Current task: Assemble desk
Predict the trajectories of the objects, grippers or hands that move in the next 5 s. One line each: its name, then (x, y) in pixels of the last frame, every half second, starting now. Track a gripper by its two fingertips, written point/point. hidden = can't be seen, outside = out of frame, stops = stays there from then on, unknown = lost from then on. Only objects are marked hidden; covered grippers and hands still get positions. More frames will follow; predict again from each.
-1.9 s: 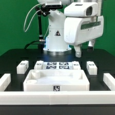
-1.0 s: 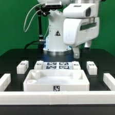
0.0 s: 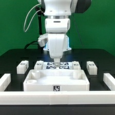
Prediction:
white square tabletop: (56, 81) (56, 81) (56, 81) (58, 81) (60, 82) (68, 83) (77, 85) (78, 85) stops
gripper: (58, 66)/(58, 60) (56, 75)/(57, 70) (56, 74)/(57, 72) (56, 73)/(56, 73) (59, 74)/(59, 73) (74, 75)/(74, 75) (76, 77)/(76, 76) (76, 78)/(76, 75) (77, 80)/(75, 74) (77, 78)/(77, 72) (82, 68)/(88, 64)

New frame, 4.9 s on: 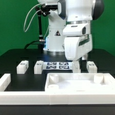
white table leg: (92, 68) (92, 68) (92, 68) (92, 68) (92, 68) (92, 68) (92, 68) (93, 68) (93, 68) (92, 60) (93, 60)
gripper: (79, 69)/(84, 65) (82, 70)/(91, 66) (90, 66)/(107, 64) (90, 66)/(106, 64) (89, 63)/(105, 63) (87, 67)/(103, 67) (87, 69)/(102, 68) (90, 69)/(99, 69) (91, 69)/(98, 69) (91, 63)/(98, 63) (91, 60)/(99, 60)

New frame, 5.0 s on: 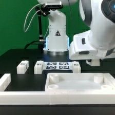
white table leg: (93, 60) (99, 46) (102, 48) (104, 50) (107, 52) (108, 62) (109, 66) (109, 68) (109, 70) (109, 71) (109, 71)
gripper: (91, 60)/(99, 60) (96, 42)/(105, 41) (101, 37)/(110, 36) (107, 30)/outside (102, 37)/(112, 36) (103, 49)/(112, 48) (103, 52)/(113, 51) (103, 56)/(112, 55) (104, 58)/(113, 57) (99, 58)/outside (98, 58)/outside

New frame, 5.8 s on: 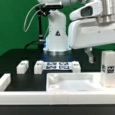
gripper: (97, 61)/outside (99, 62)/outside (103, 61)/(113, 60) (104, 61)/(112, 62) (104, 60)/(114, 62) (100, 61)/outside (100, 64)/outside (104, 63)/(114, 62) (104, 63)/(114, 63) (106, 63)/(113, 65) (101, 64)/outside

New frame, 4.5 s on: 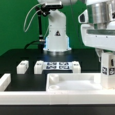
gripper: (106, 63)/(113, 65) (101, 64)/outside (98, 65)/outside (105, 64)/outside (106, 63)/outside (107, 63)/(113, 66) (102, 63)/outside (98, 65)/outside (104, 66)/outside (104, 65)/(114, 66) (105, 65)/(108, 67)

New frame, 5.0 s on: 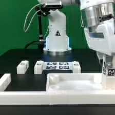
white square tabletop: (79, 86) (79, 86) (79, 86) (79, 85) (75, 82) (73, 83) stops
white table leg: (109, 73) (109, 73) (109, 73) (110, 73) (101, 73) (99, 73) stops
gripper: (105, 65)/(108, 67) (103, 64)/outside (102, 64)/outside (104, 64)/outside (97, 64)/(108, 64) (94, 64)/(105, 65) (95, 43)/outside (95, 45)/outside (88, 49)/(109, 49) (83, 55)/(102, 53) (73, 57)/(91, 56)

